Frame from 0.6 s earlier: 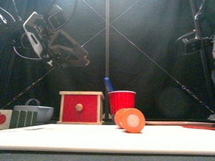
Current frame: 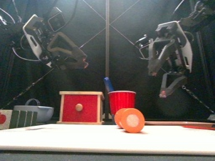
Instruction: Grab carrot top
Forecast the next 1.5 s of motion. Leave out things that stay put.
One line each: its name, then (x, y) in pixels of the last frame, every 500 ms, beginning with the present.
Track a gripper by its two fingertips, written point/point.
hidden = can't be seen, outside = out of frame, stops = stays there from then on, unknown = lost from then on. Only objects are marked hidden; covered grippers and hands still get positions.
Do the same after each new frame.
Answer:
left gripper: (87, 65)/(86, 57) (80, 74)/(79, 68) (78, 78)/(76, 72) (76, 80)/(74, 75)
right gripper: (153, 75)/(162, 96) (119, 93)/(138, 110) (118, 105)/(139, 116) (117, 115)/(140, 121)

